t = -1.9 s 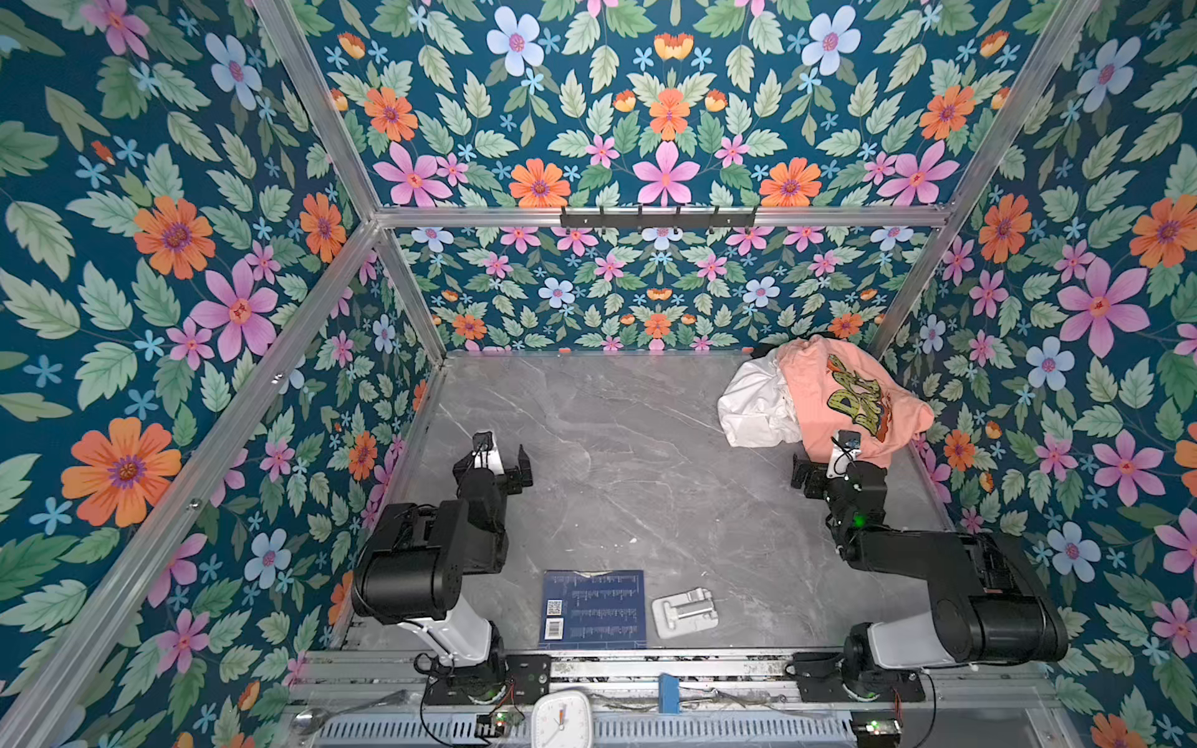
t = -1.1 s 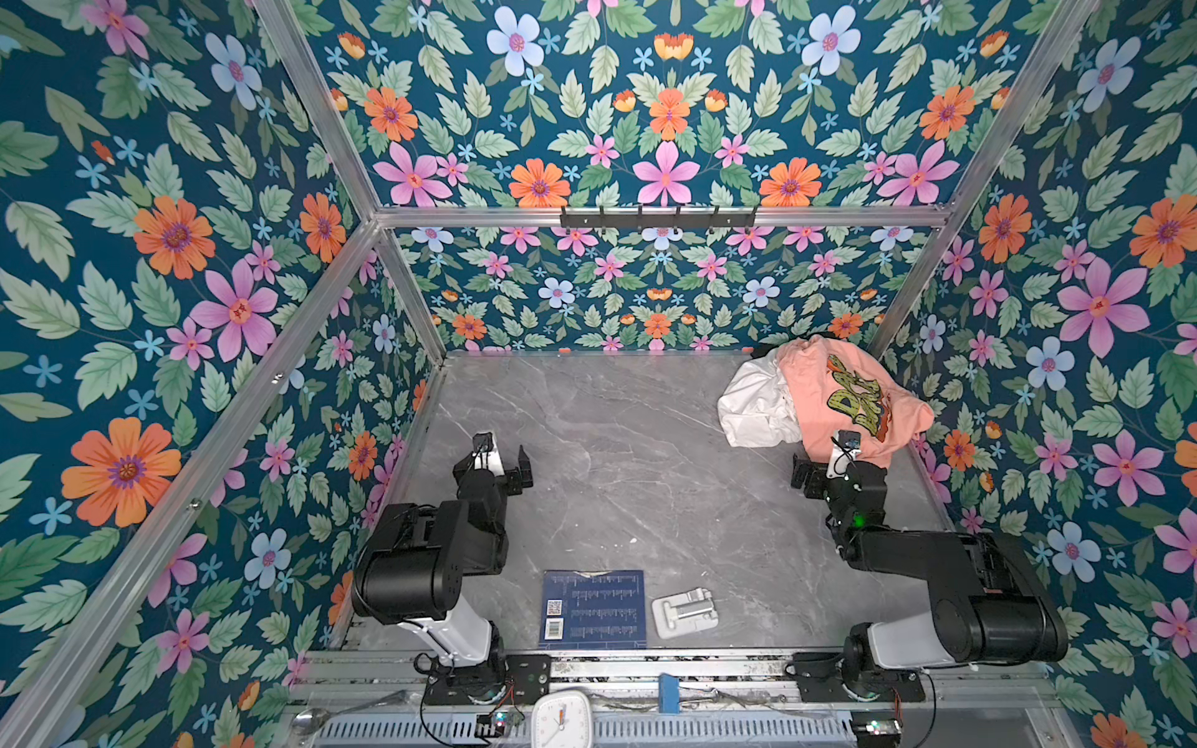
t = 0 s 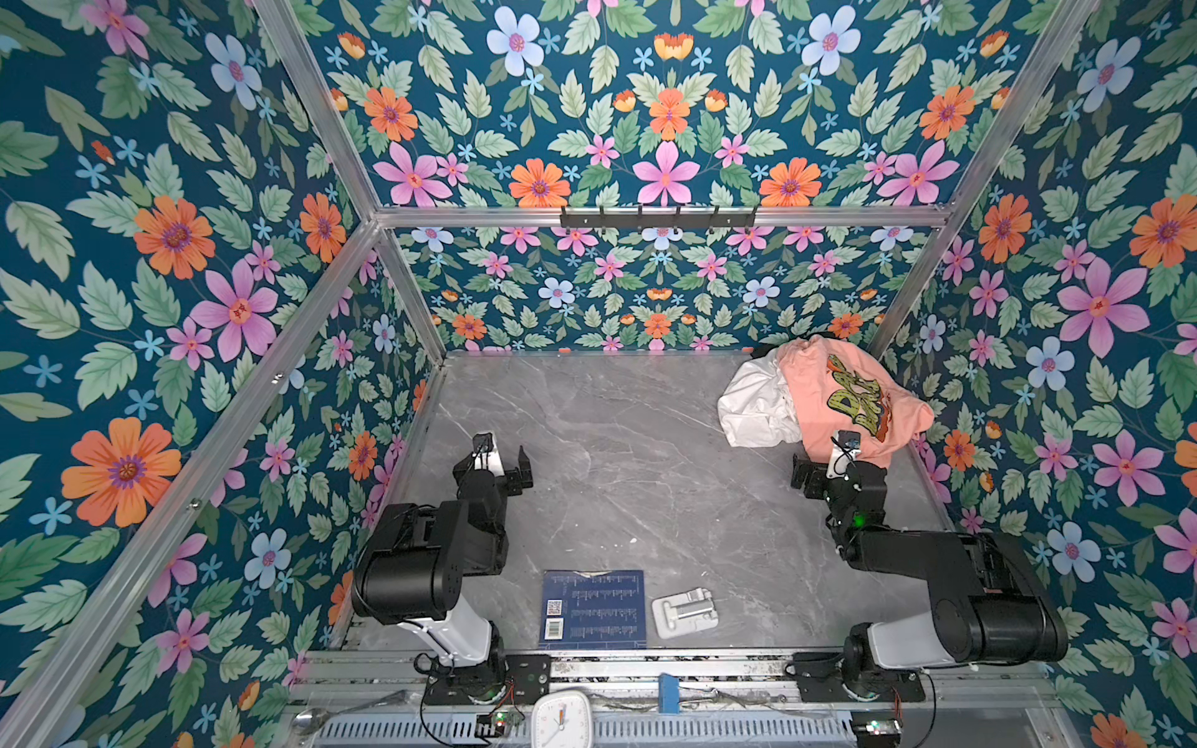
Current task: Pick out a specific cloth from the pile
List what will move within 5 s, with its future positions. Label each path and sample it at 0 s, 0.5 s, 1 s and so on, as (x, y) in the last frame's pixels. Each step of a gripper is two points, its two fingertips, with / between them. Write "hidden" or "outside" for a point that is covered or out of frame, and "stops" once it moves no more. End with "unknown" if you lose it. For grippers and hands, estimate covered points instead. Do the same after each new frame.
robot's left gripper: (474, 455)/(519, 450) (474, 455)/(519, 450) (461, 456)/(507, 447) (436, 433)/(482, 413) (487, 425)/(528, 406) (561, 407)/(597, 396) (637, 402)/(664, 397) (675, 401)/(695, 397) (696, 405)/(709, 399) (706, 410)/(715, 403) (717, 412)/(726, 405)
robot's right gripper: (795, 456)/(840, 460) (795, 456)/(840, 460) (798, 446)/(844, 451) (792, 435)/(838, 441) (780, 441)/(825, 449) (769, 443)/(810, 453) (770, 438)/(809, 457) (759, 442)/(794, 469) stops

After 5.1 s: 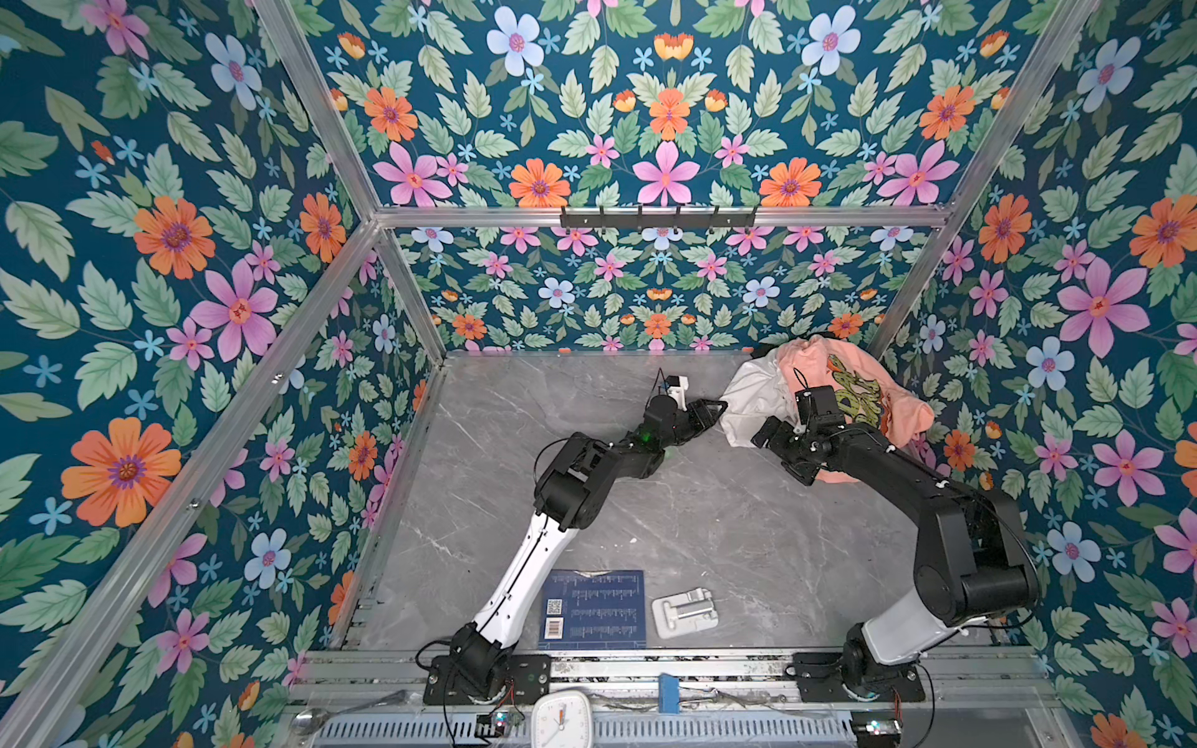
white cloth: (763, 402) (763, 402) (763, 402) (766, 400) (776, 395) (786, 389) (790, 389) (793, 389) (799, 386) (806, 383) (811, 385)
pink printed shirt: (849, 402) (849, 402) (849, 402) (849, 402) (851, 402) (855, 404) (857, 406) (858, 406) (863, 411) (866, 417) (866, 422)
robot's left gripper: (718, 412)/(727, 405) (719, 412)/(727, 407) (726, 411)/(728, 409) (733, 400)/(733, 400) (747, 370)/(747, 370) (763, 349)/(764, 349) (767, 349)/(767, 349) (765, 354)/(766, 354) (752, 367)/(761, 366) (744, 374)/(754, 372) (756, 392)/(771, 395)
robot's right gripper: (753, 441)/(786, 467) (753, 436)/(784, 464) (755, 431)/(785, 459) (761, 421)/(796, 448) (765, 407)/(807, 412) (755, 400)/(796, 381) (757, 393)/(791, 378) (777, 380)/(778, 379) (791, 359)/(793, 359) (798, 334)/(800, 333) (802, 322)/(804, 321)

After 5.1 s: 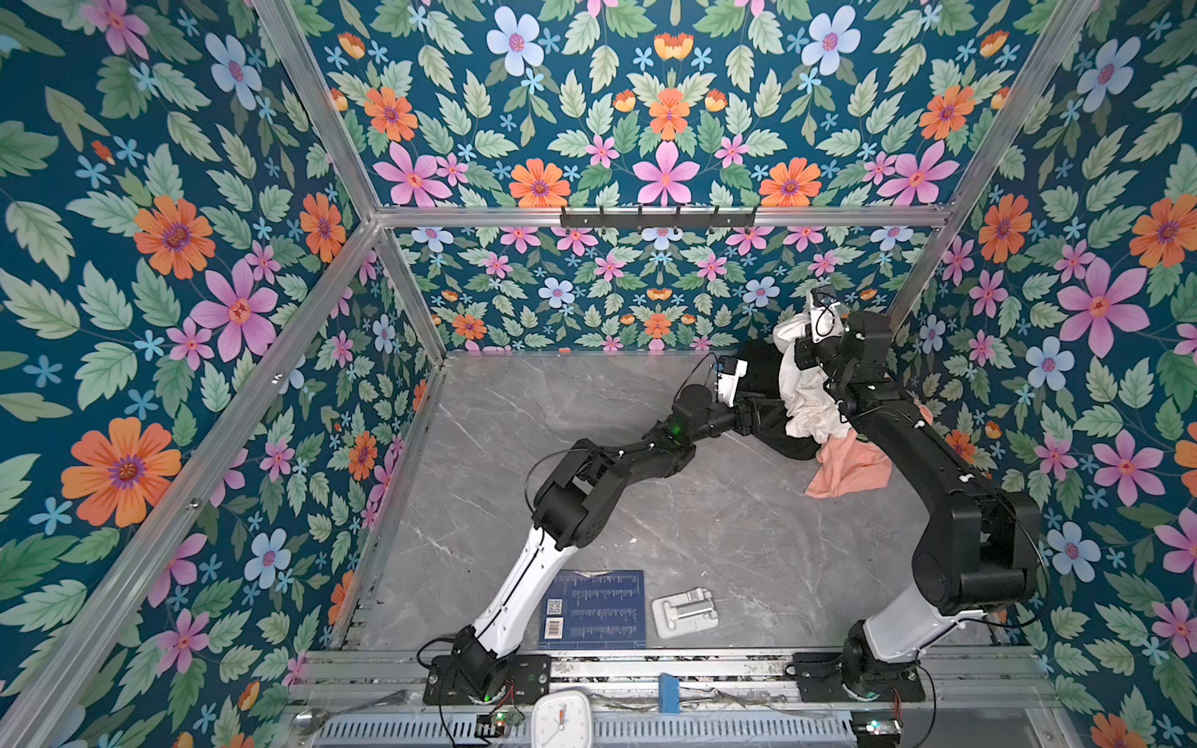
white cloth: (812, 385) (812, 387) (815, 387) (820, 384) (823, 378) (823, 370) (821, 365) (818, 364) (817, 354) (807, 342) (772, 342)
robot's left gripper: (764, 396)/(781, 403) (786, 385)/(807, 396) (789, 387)/(795, 390) (801, 370)/(801, 371) (809, 358)/(809, 358) (815, 335)/(816, 335) (803, 317)/(803, 317) (802, 308)/(803, 309) (801, 297)/(802, 297) (798, 268)/(799, 269) (774, 251)/(775, 251)
robot's right gripper: (802, 322)/(804, 322) (800, 323)/(802, 323) (802, 321)/(804, 321) (812, 311)/(814, 310) (826, 296)/(828, 295) (846, 267)/(849, 266) (856, 254)/(858, 254) (854, 257)/(856, 257) (866, 238)/(868, 237) (874, 209)/(877, 208) (835, 201)/(838, 200)

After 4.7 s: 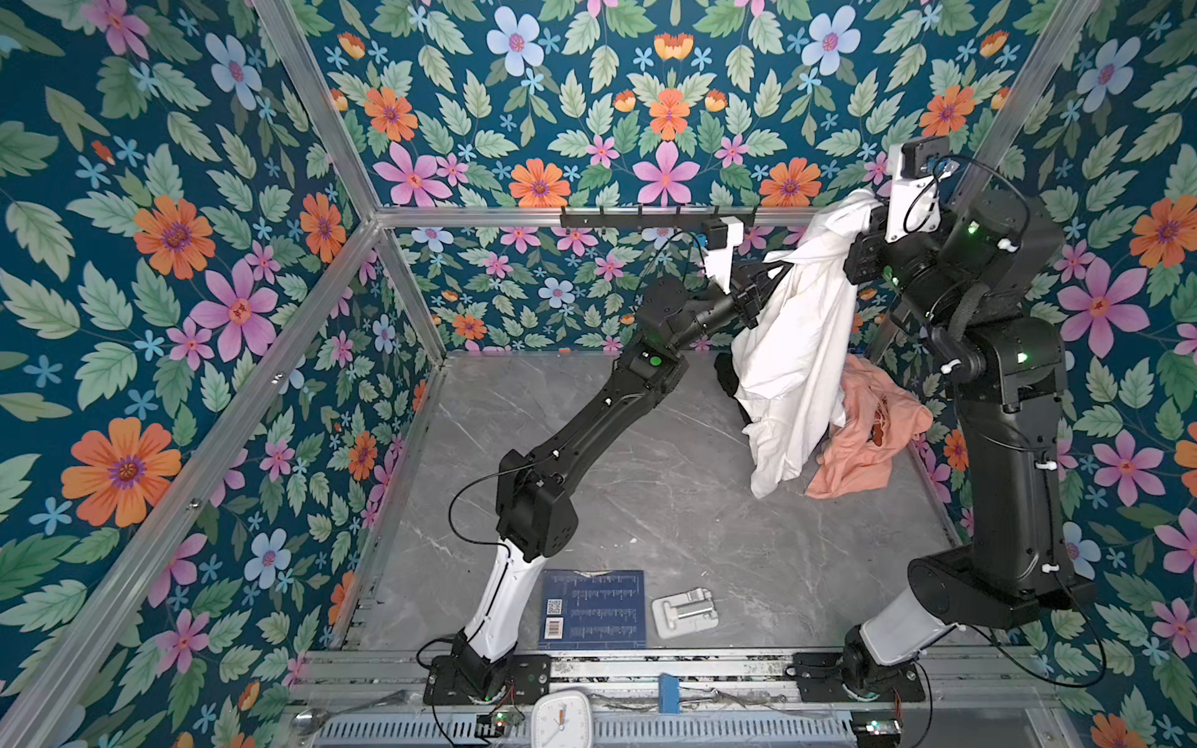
white cloth: (797, 340) (751, 344) (689, 344) (642, 362) (627, 388) (627, 409) (628, 423) (628, 437) (632, 448) stops
robot's left gripper: (791, 259)/(791, 259) (744, 241)/(744, 242) (685, 235)/(685, 235) (641, 235)/(641, 235) (626, 264)/(627, 264) (618, 301)/(619, 301) (611, 334)/(612, 334) (606, 365)/(607, 365) (607, 394)/(607, 394) (607, 421)/(608, 421) (602, 452)/(606, 452)
robot's right gripper: (858, 203)/(861, 202) (799, 208)/(802, 207) (726, 220)/(728, 219) (657, 243)/(660, 242) (639, 283)/(641, 282) (638, 317)/(640, 316) (644, 348)/(646, 347) (653, 370)/(655, 369) (665, 386)/(666, 385) (669, 405)/(670, 405) (665, 428)/(669, 427)

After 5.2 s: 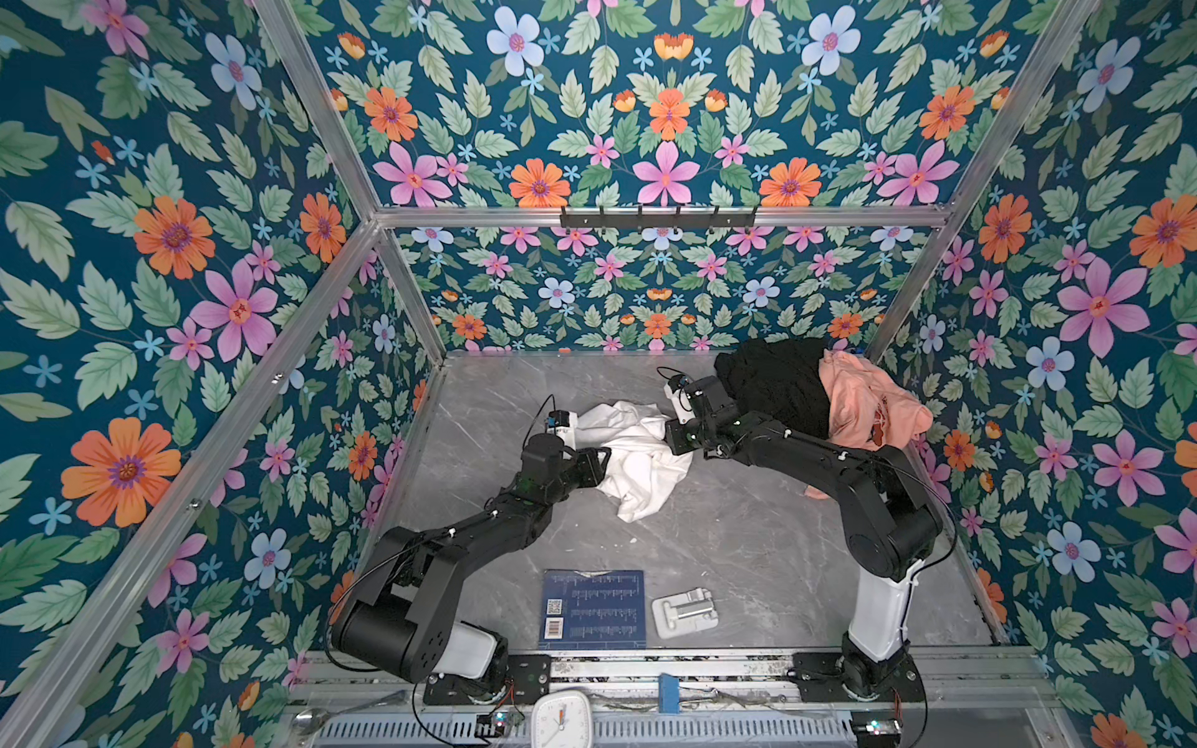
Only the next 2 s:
robot's left gripper: (594, 454)/(610, 452) (560, 409)/(601, 408) (501, 462)/(541, 457) (478, 457)/(510, 452) (473, 457)/(519, 451)
robot's right gripper: (662, 434)/(675, 431) (669, 390)/(711, 374) (753, 457)/(800, 447) (793, 467)/(842, 467) (793, 457)/(838, 459)

